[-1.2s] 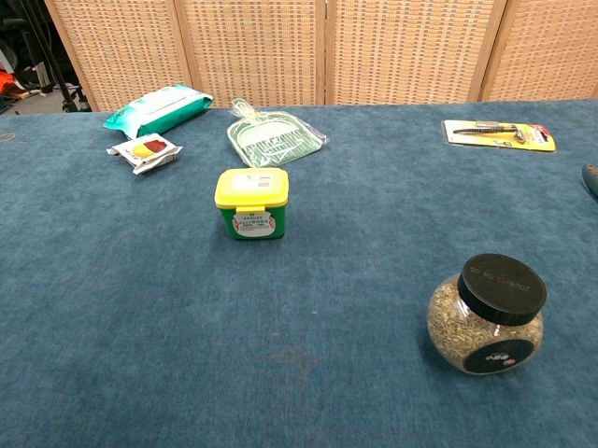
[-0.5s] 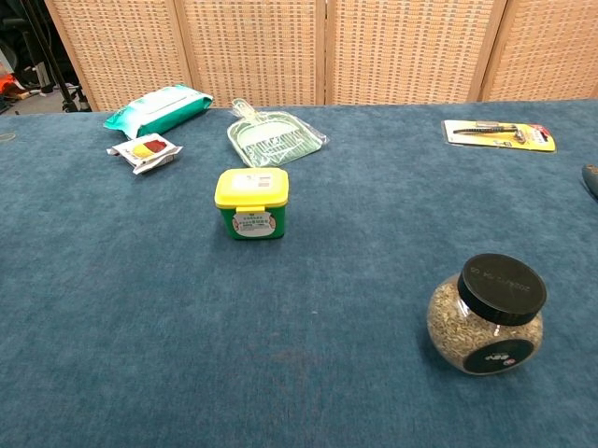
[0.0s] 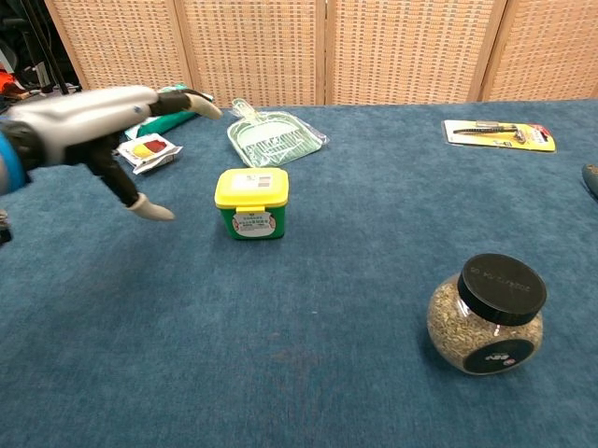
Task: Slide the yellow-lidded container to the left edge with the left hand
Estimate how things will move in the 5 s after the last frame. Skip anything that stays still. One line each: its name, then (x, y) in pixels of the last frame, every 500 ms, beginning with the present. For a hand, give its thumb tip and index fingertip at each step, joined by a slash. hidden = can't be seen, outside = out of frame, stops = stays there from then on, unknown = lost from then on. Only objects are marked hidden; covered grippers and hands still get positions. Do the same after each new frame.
green container with yellow lid: (252, 203) (253, 204) (251, 202) (187, 184) (65, 199) (2, 243) hidden hidden hidden hidden hidden
left robot hand: (172, 217)/(220, 116) (226, 224)/(259, 139) (252, 215)/(275, 145) (184, 198)/(211, 148) (98, 187)/(135, 131) outside outside outside outside outside outside

